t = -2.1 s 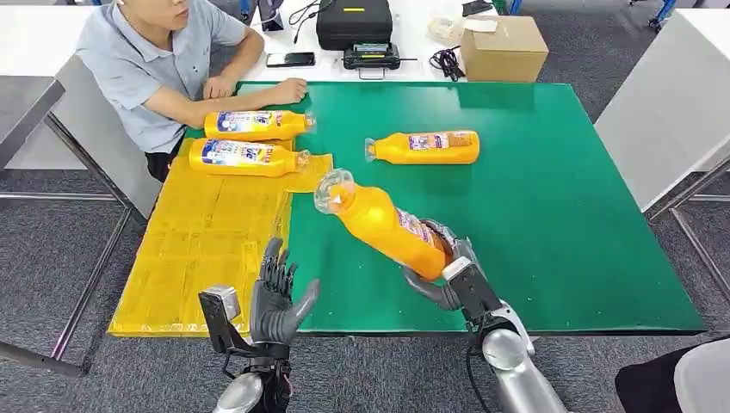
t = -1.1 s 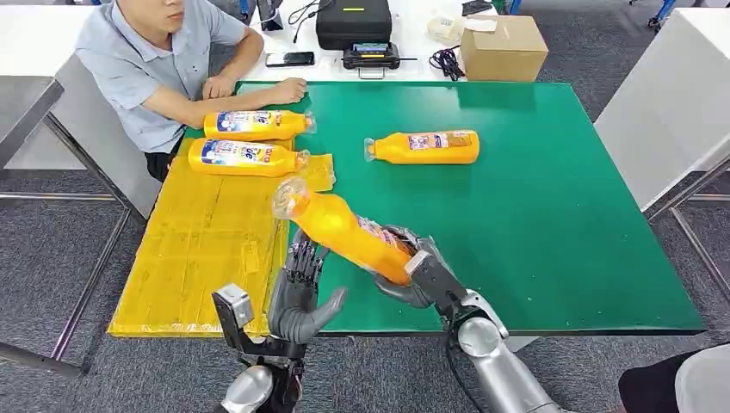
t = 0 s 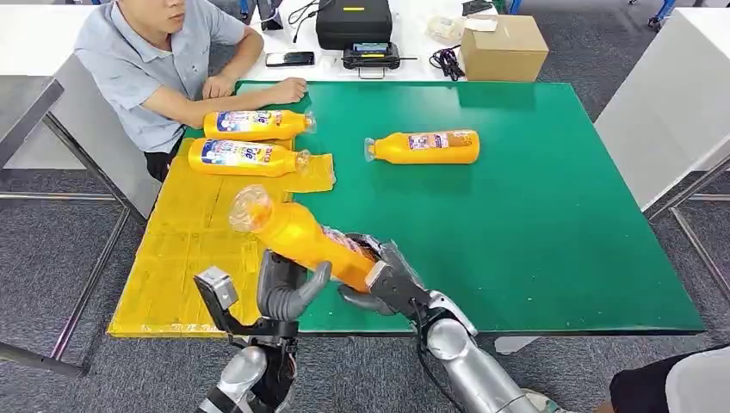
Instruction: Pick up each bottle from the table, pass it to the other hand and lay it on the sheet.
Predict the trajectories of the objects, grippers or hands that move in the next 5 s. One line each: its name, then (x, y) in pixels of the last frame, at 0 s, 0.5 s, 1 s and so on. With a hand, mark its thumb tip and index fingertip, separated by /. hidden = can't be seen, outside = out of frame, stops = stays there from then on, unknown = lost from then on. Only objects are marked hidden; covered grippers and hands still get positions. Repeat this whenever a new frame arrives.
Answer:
orange detergent bottle: (308, 241) (316, 241) (323, 241) (328, 242) (331, 243) (310, 241) (263, 244) (233, 257) stops
left robot hand: (327, 265)/(282, 232) (329, 262)/(285, 228) (331, 259)/(287, 224) (338, 263)/(293, 223) (348, 272)/(301, 224) (323, 265)/(301, 213) (288, 267)/(277, 216) (264, 282)/(268, 233) (262, 284)/(270, 237) (264, 282)/(274, 234) (265, 280)/(277, 227)
right robot hand: (341, 291)/(346, 236) (340, 292)/(349, 238) (339, 293)/(352, 239) (342, 296)/(357, 234) (348, 300)/(364, 226) (357, 310)/(372, 235) (368, 318)/(386, 243) (383, 325)/(407, 251) stops
second person's hand: outside outside outside outside outside outside outside (689, 149)/(666, 172) (678, 157)/(655, 180) (667, 163)/(646, 185) (671, 150)/(648, 173)

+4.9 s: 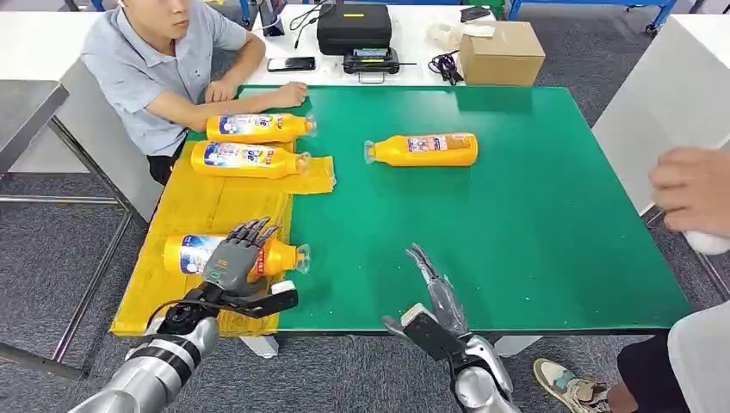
orange detergent bottle: (233, 256) (235, 255) (236, 254) (238, 253) (239, 250) (241, 248) (240, 249) (240, 249) (240, 249) (239, 243) (238, 229)
orange detergent bottle: (424, 147) (424, 147) (424, 147) (424, 147) (424, 147) (424, 147) (424, 147) (426, 170) (433, 229) (438, 263) (437, 257)
left robot hand: (265, 281)/(277, 227) (268, 280)/(279, 225) (271, 278)/(280, 223) (274, 277)/(282, 221) (275, 275)/(282, 222) (285, 277)/(293, 224) (304, 266)/(319, 214) (310, 259)/(293, 209) (310, 271)/(249, 210) (324, 284)/(270, 220) (342, 291)/(291, 221)
right robot hand: (384, 319)/(408, 246) (381, 318)/(405, 246) (378, 316)/(401, 245) (374, 315)/(398, 244) (372, 318)/(397, 247) (370, 318)/(394, 248) (366, 321)/(387, 249) (382, 317)/(407, 248) (432, 311)/(462, 248) (468, 308)/(492, 247) (467, 293)/(486, 231)
human hand on the left: (305, 87)/(306, 97) (305, 86)/(306, 96) (305, 85)/(306, 95) (305, 84)/(306, 95) (305, 84)/(306, 95) (305, 83)/(306, 94) (335, 61)/(343, 72) (371, 162)/(382, 174) (373, 214)/(383, 231) (350, 232)/(359, 245) (296, 219)/(304, 234)
second person's hand: (673, 153)/(650, 176) (665, 138)/(642, 160) (656, 123)/(633, 145) (648, 108)/(625, 129) (700, 75)/(678, 93) outside outside outside outside outside outside

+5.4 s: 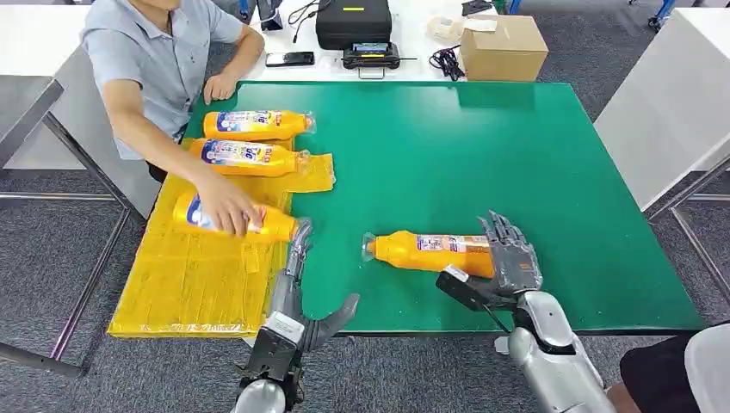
orange detergent bottle: (237, 218) (235, 189) stops
orange detergent bottle: (436, 252) (433, 258) (433, 256) (431, 249) (421, 252) (411, 254) (393, 246) (377, 242) (352, 250) (332, 246) (332, 244)
left robot hand: (356, 297)/(308, 221) (362, 300)/(319, 224) (367, 303)/(326, 227) (368, 302)/(329, 226) (362, 295)/(323, 228) (355, 289)/(317, 229) (354, 293)/(325, 243) (357, 290)/(331, 243) (348, 266)/(313, 234) (348, 256)/(301, 232) (348, 252)/(299, 229)
right robot hand: (465, 282)/(481, 218) (456, 285)/(467, 225) (456, 285)/(466, 228) (457, 283)/(465, 232) (449, 287)/(455, 238) (441, 292)/(445, 244) (422, 288)/(425, 237) (407, 286)/(410, 233) (383, 293)/(384, 238) (366, 292)/(368, 236) (360, 291)/(365, 235)
human hand on the left: (253, 209)/(260, 225) (257, 143)/(260, 156) (281, 53)/(284, 66) (303, 74)/(304, 86) (300, 70)/(304, 84) (297, 65)/(303, 83) (298, 62)/(304, 80) (302, 69)/(305, 82) stops
human hand on the right: (206, 100)/(214, 98) (206, 101)/(214, 98) (206, 97)/(214, 98) (206, 95)/(214, 99) (206, 95)/(214, 99) (206, 95)/(214, 99) (206, 94)/(214, 98) (206, 94)/(214, 98) (241, 70)/(257, 64) (284, 64)/(293, 49) (284, 65)/(292, 51)

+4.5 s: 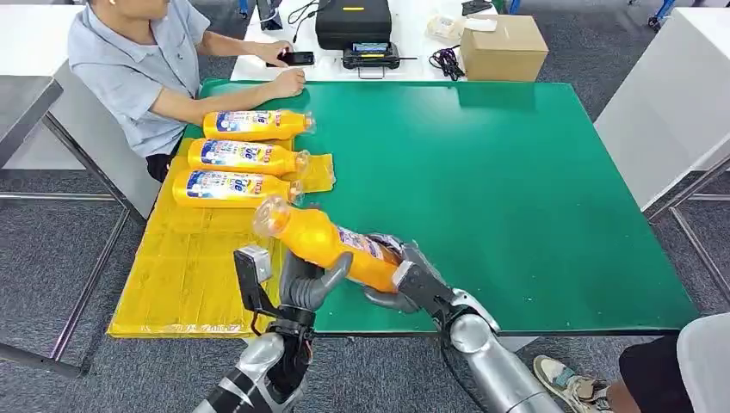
orange detergent bottle: (332, 246) (332, 244) (328, 243) (324, 243) (315, 242) (230, 241) (205, 245) (210, 249) (215, 243) stops
left robot hand: (348, 256)/(301, 232) (348, 252)/(299, 229) (344, 251)/(295, 224) (340, 252)/(290, 224) (340, 258)/(281, 227) (251, 270)/(262, 220) (229, 270)/(240, 222) (235, 269)/(241, 224) (244, 262)/(249, 219) (252, 255)/(256, 212) (269, 276)/(281, 222)
right robot hand: (366, 292)/(368, 236) (360, 291)/(365, 235) (354, 308)/(358, 232) (352, 309)/(357, 234) (359, 315)/(367, 243) (387, 327)/(399, 258) (398, 329)/(413, 262) (393, 324)/(407, 258) stops
human hand on the right: (284, 64)/(293, 49) (284, 65)/(292, 51) (285, 65)/(293, 51) (284, 60)/(298, 42) (262, 75)/(274, 72) (250, 75)/(261, 75) (253, 77)/(264, 77) (256, 80)/(266, 80) stops
second person's hand: outside outside outside outside outside (723, 157)/(709, 178) (659, 157)/(641, 182) (646, 154)/(626, 180) (664, 152)/(645, 177) (688, 149)/(669, 174) outside

